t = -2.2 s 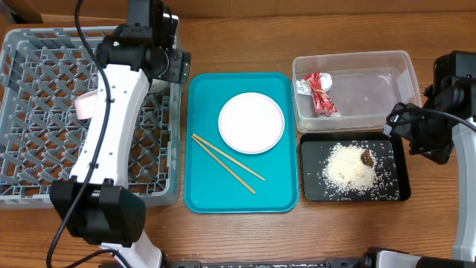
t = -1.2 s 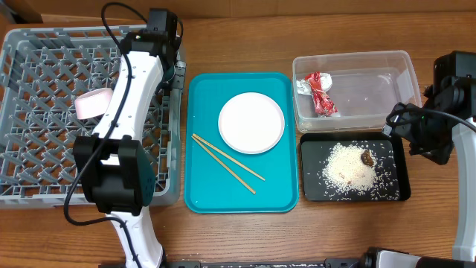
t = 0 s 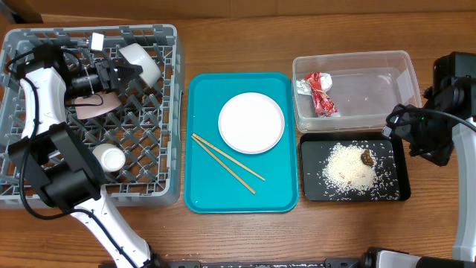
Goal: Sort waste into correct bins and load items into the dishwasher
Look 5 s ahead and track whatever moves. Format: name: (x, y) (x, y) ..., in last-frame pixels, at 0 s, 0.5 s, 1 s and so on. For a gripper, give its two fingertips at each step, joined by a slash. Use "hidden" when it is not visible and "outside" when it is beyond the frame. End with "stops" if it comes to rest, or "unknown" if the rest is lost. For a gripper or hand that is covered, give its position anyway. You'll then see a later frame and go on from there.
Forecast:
white bowl: (141, 64) (128, 75) (129, 83) stops
wooden chopstick: (223, 165) (223, 165) (223, 165) (223, 165) (223, 165) (223, 165) (219, 160) (196, 137) (174, 115) (165, 123) (159, 138)
robot's left gripper: (141, 67)/(141, 67) (105, 84)/(107, 75) (110, 76)/(133, 67) (155, 131)/(194, 120) (200, 159)/(240, 150) (213, 173)/(244, 165) (225, 175)/(234, 172) (209, 167)/(209, 167) (180, 117)/(180, 117) (149, 123)/(163, 121) (188, 134)/(208, 132)

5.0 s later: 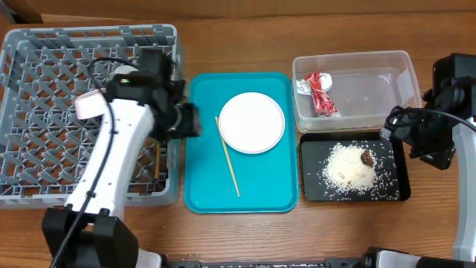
wooden chopstick: (228, 156) (226, 157) (224, 158) (200, 143) (163, 119) (159, 137) stops
pale pink plate: (251, 123) (251, 123) (251, 123) (251, 123) (251, 123) (251, 123) (251, 123) (241, 130) (217, 120) (187, 87) (170, 90)
robot's left gripper: (184, 133)/(204, 131) (215, 163)/(238, 160) (222, 165)/(227, 165) (206, 146)/(206, 146) (156, 119)/(156, 119) (167, 118)/(187, 116) (254, 120)/(274, 132) (259, 153)/(266, 158) (262, 140)/(262, 140) (206, 84)/(206, 84) (168, 91)/(181, 84)

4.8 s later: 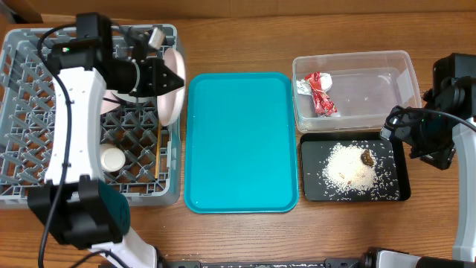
pale pink plate: (171, 87) (167, 95) stops
robot's left gripper: (181, 83)/(182, 83) (142, 95)/(168, 85) (116, 128)/(157, 117) (116, 152)/(159, 146) (122, 187)/(164, 180) (123, 191)/(165, 184) (124, 191)/(165, 184) (124, 192)/(165, 184) (124, 192)/(165, 184) (124, 192)/(165, 184) (133, 174)/(174, 174)
robot's right gripper: (384, 138)/(421, 158) (372, 118)/(410, 138) (323, 99)/(361, 103) (348, 121)/(390, 123) (356, 180)/(399, 181) (356, 180)/(399, 181) (357, 157)/(400, 153) (350, 146)/(389, 142) (348, 150)/(385, 150) stops

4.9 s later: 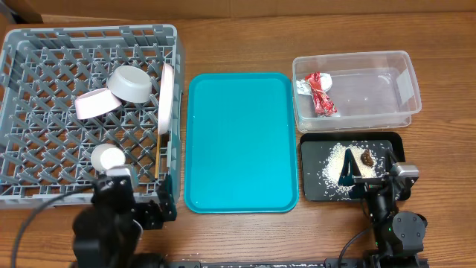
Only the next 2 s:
robot's left gripper: (128, 179)/(170, 177) (147, 153)/(185, 158) (151, 156)/(188, 160) stops

